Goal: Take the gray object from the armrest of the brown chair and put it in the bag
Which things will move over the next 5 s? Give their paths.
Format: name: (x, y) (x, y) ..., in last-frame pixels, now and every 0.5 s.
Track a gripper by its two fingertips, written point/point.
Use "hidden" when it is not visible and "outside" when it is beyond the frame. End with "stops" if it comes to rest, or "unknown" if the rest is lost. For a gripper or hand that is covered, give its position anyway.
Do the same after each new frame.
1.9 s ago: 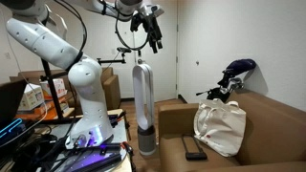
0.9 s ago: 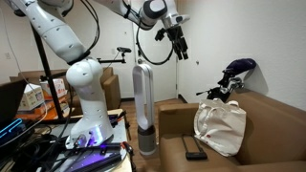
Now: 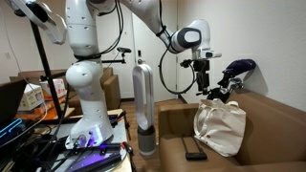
gripper: (205, 95)/(201, 92) (213, 115)/(211, 107) (219, 131)/(217, 119) (223, 131)/(221, 120) (234, 150)/(222, 136) outside/(224, 158) outside/(225, 161) outside/(230, 167) outside/(236, 168) outside outside

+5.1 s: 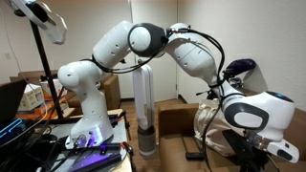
small gray object: hidden (254, 151) (234, 116) (219, 105) hidden hidden hidden hidden hidden hidden hidden
gripper: outside (260, 159)/(254, 152) (244, 116)/(237, 114) (213, 105)/(207, 104) (213, 100)/(208, 100) (209, 89)/(204, 90) (209, 93)/(204, 95) (210, 93)/(206, 95) (213, 100)/(209, 102) (215, 105)/(212, 107) (218, 107)/(213, 110)

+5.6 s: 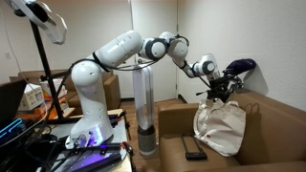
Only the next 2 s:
gripper: (225, 98)/(215, 103) (231, 94)/(217, 97) (229, 110)/(213, 110) (214, 120)/(199, 114) (205, 118)/(195, 113)

